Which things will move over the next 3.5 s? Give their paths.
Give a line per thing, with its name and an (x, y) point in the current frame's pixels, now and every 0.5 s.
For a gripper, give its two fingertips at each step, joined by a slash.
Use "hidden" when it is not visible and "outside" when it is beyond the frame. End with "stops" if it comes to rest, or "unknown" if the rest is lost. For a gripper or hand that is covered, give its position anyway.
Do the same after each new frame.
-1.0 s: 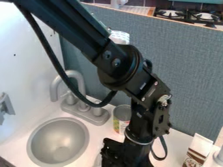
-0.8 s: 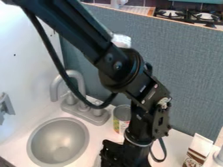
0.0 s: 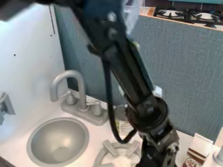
black robot gripper: outside outside outside outside outside (113, 162)/(126, 166) (109, 164)/(127, 166) (105, 166)/(128, 166)

